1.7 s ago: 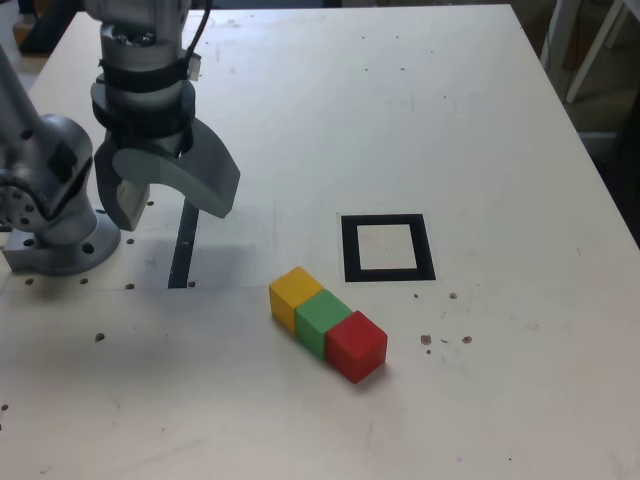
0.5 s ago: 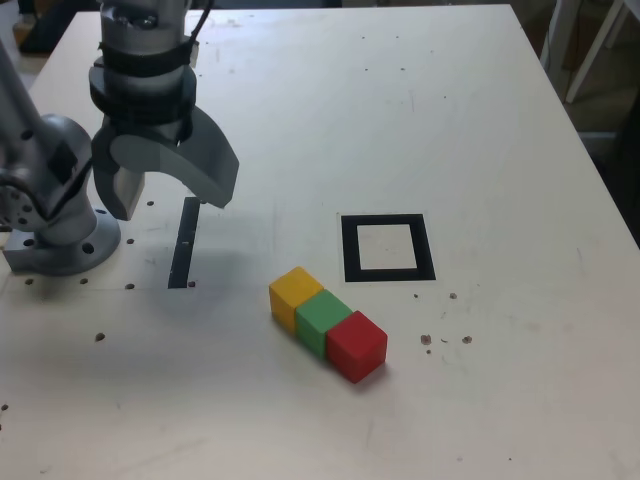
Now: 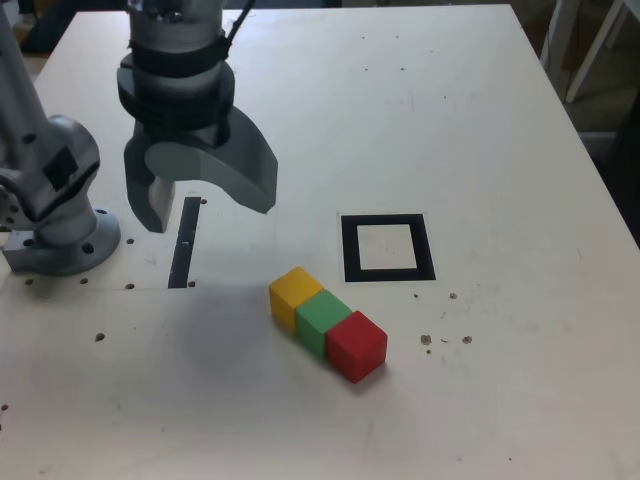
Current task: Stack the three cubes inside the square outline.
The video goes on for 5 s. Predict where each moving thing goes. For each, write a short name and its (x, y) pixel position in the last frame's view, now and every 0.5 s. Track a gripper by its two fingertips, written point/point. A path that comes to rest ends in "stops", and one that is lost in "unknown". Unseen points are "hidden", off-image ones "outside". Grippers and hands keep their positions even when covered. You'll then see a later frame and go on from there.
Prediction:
red cube: (356, 346) (356, 346) (356, 346) (356, 346) (356, 346) (356, 346) (356, 346) (352, 348) (344, 353) (332, 318) (331, 238)
gripper: (265, 226)/(166, 213) (289, 242)/(185, 237) (346, 295)/(236, 301) (383, 320)/(278, 342) (399, 357)/(303, 382) (410, 366)/(324, 388) (396, 377)/(328, 391) (364, 390)/(337, 396) (365, 391)/(338, 397) (346, 383)/(315, 387) (345, 272)/(313, 275)

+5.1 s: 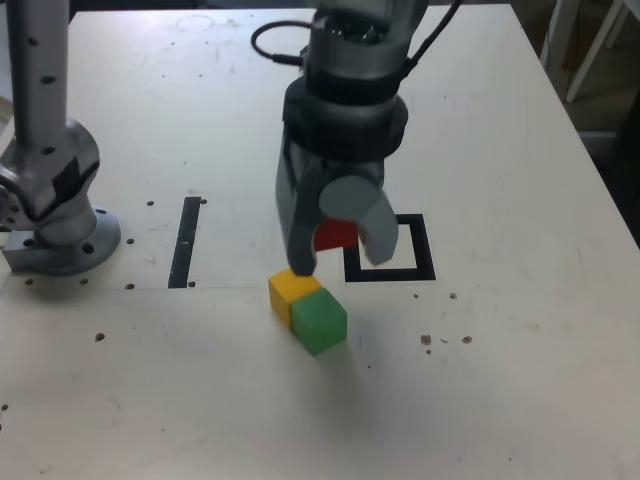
red cube: (333, 220) (359, 181) (370, 195) (379, 211) (386, 224) (385, 229) (381, 236) stops
gripper: (345, 263)/(313, 264) (369, 223)/(339, 219) (375, 234)/(348, 227) (387, 250)/(360, 242) (391, 266)/(365, 258) (419, 274)/(363, 257) (439, 275)/(355, 252) (436, 242)/(349, 225) (401, 223)/(311, 218) (350, 256)/(264, 260) (327, 275)/(248, 280)

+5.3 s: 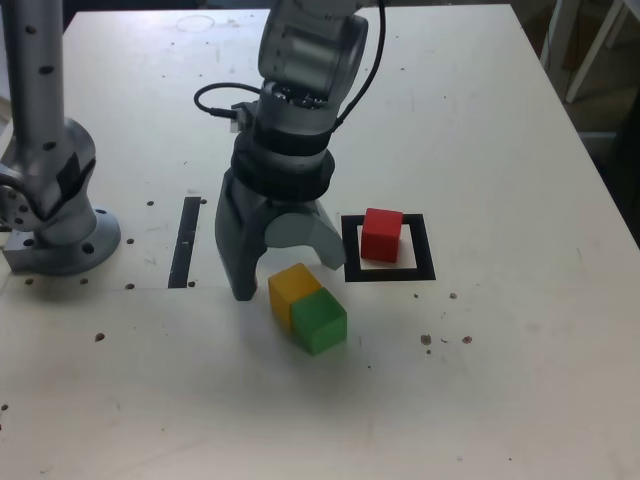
yellow cube: (295, 295) (292, 297) (288, 296) (287, 270) (322, 217) (357, 198) (374, 197) (383, 200) (382, 205) stops
gripper: (315, 281)/(244, 286) (301, 288)/(251, 292) (287, 290)/(261, 292) (290, 256)/(263, 257) (329, 199)/(302, 194) (370, 186)/(344, 180) (395, 188)/(369, 181) (412, 196)/(372, 185) (442, 208)/(359, 185) (441, 169)/(351, 152) (394, 194)/(299, 188)

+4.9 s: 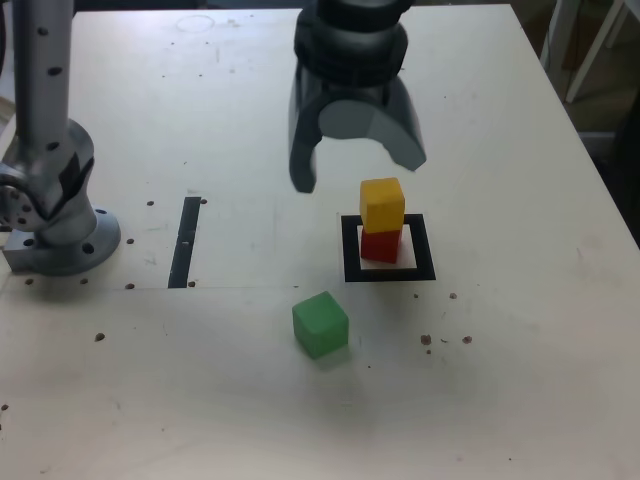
green cube: (321, 325) (321, 325) (321, 325) (322, 325) (323, 326) (317, 298) (306, 251) (305, 205) (343, 159) (358, 166) (373, 172)
gripper: (406, 184)/(311, 175) (365, 235)/(268, 239) (355, 293)/(260, 301) (350, 332)/(266, 335) (351, 348)/(291, 350) (330, 347)/(301, 348) (308, 318)/(278, 318) (316, 219)/(285, 215) (357, 179)/(327, 173) (396, 187)/(367, 180) (444, 195)/(360, 178)

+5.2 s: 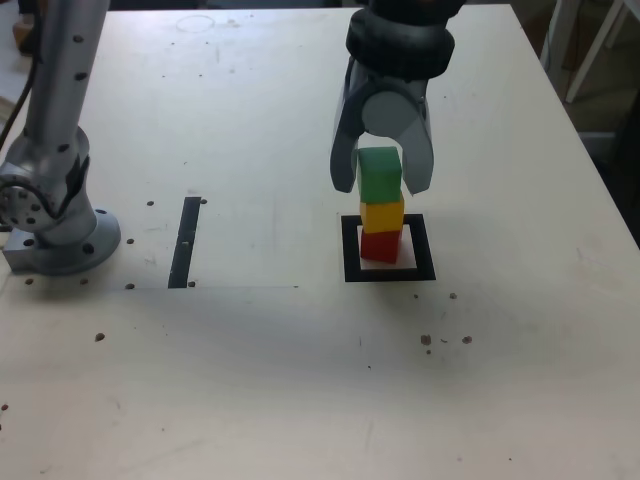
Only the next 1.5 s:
gripper: (444, 199)/(352, 180) (440, 154)/(343, 143) (330, 154)/(235, 149) (246, 207)/(157, 201)

